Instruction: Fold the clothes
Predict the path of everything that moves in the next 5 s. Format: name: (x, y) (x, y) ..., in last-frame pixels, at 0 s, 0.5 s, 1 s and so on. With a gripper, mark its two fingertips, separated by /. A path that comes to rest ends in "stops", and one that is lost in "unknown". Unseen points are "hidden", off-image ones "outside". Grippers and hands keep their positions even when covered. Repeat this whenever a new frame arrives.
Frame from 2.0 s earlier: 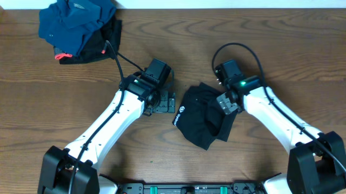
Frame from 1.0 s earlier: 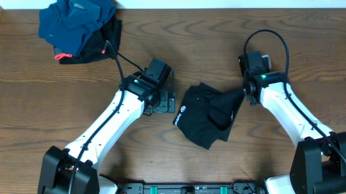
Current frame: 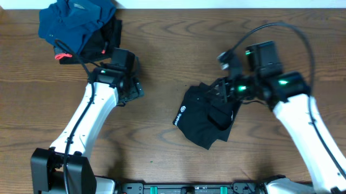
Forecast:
black garment with white logo: (208, 114) (208, 114) (209, 115) (211, 115) (211, 115) (211, 115) (214, 113) (219, 103) (216, 97) stops
robot's right gripper: (204, 92)/(205, 92) (190, 115)/(191, 115) (221, 117)/(224, 117) (246, 116)/(248, 116) (231, 77)/(235, 78) (194, 109)/(197, 109) (203, 116)/(205, 119) (210, 101)/(213, 106) (194, 83)/(197, 84) (192, 81)/(196, 83) (194, 86)/(198, 89)

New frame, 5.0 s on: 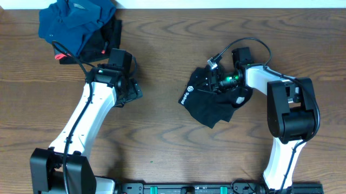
black garment with white logo: (215, 96) (215, 96) (215, 96) (215, 96) (215, 96) (215, 96) (215, 96) (215, 96) (218, 97) (209, 85) (201, 79)
robot's left gripper: (107, 103)/(132, 94) (107, 103)/(132, 95) (116, 101)/(141, 92) (122, 96)/(147, 89) (151, 82)/(173, 83) (171, 79)/(189, 82) (185, 87)/(203, 93) (188, 96)/(197, 97) (196, 99)/(197, 99) (185, 87)/(185, 87) (169, 82)/(173, 78)
robot's right gripper: (194, 86)/(198, 89) (197, 86)/(202, 89) (200, 104)/(208, 107) (201, 107)/(208, 110) (213, 85)/(226, 83) (226, 92)/(242, 86) (227, 95)/(243, 89) (227, 95)/(244, 89) (228, 95)/(246, 89) (228, 96)/(246, 90) (229, 97)/(248, 92)

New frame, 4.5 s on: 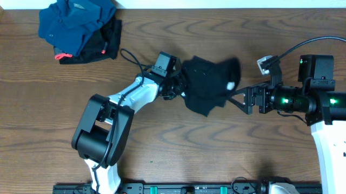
black garment with white logo: (209, 85) (201, 79) (193, 73) (191, 72) (192, 72) (192, 72) (193, 72) (195, 72) (181, 54) (131, 28) (90, 7)
robot's left gripper: (185, 87)/(185, 87) (169, 82)/(173, 78) (162, 84)/(181, 74) (146, 68)/(166, 65) (153, 65)/(174, 65) (157, 68)/(177, 67) (170, 66)/(187, 66) (178, 67)/(179, 67) (165, 44)/(166, 45) outside outside
robot's right gripper: (228, 96)/(246, 90) (229, 97)/(248, 92) (229, 97)/(248, 92) (229, 94)/(249, 89) (229, 94)/(249, 88) (229, 94)/(249, 88) (229, 96)/(248, 91) (230, 96)/(250, 92) (230, 97)/(250, 93) (230, 96)/(250, 93) (231, 89)/(251, 87)

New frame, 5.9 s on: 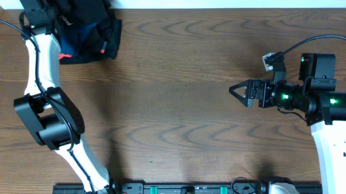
black garment with white logo: (82, 8) (81, 12) (79, 15) (78, 16) (81, 16) (84, 15) (85, 16) (86, 17) (85, 17) (83, 15) (82, 15)
robot's left gripper: outside (51, 13)/(53, 11) (30, 28)/(49, 9) outside outside (52, 4)/outside outside (61, 7)/(87, 5) outside (52, 10)/(78, 7) (44, 1)/outside
robot's right gripper: (231, 89)/(251, 87) (231, 89)/(251, 87) (231, 90)/(250, 89) (231, 91)/(251, 89) (234, 91)/(257, 89) stops

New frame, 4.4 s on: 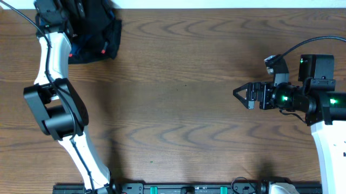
robot's left gripper: (48, 5)/(75, 2) (49, 6)/(76, 3) outside (52, 46)/(94, 43) (78, 81)/(118, 84) (93, 109)/(128, 114) (106, 113)/(136, 117) stops
robot's right gripper: (235, 91)/(257, 90) (235, 91)/(257, 89) (235, 89)/(258, 87) (235, 94)/(257, 93) (236, 98)/(259, 96) (239, 101)/(264, 97) (243, 98)/(270, 95) (246, 98)/(274, 95) (246, 98)/(274, 95) (249, 98)/(279, 95) (253, 104)/(286, 95)

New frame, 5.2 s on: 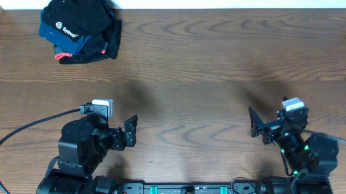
robot's left gripper: (106, 113)/(136, 117) (106, 113)/(136, 117) (106, 113)/(136, 117) (106, 113)/(136, 117) (106, 113)/(136, 117) (106, 113)/(136, 117) (106, 113)/(136, 117) (105, 118)/(135, 122) (107, 103)/(136, 111) (105, 103)/(134, 110) (101, 101)/(132, 109)
robot's right gripper: (250, 106)/(282, 98) (248, 106)/(280, 98) (258, 103)/(289, 103) (259, 105)/(289, 107) stops

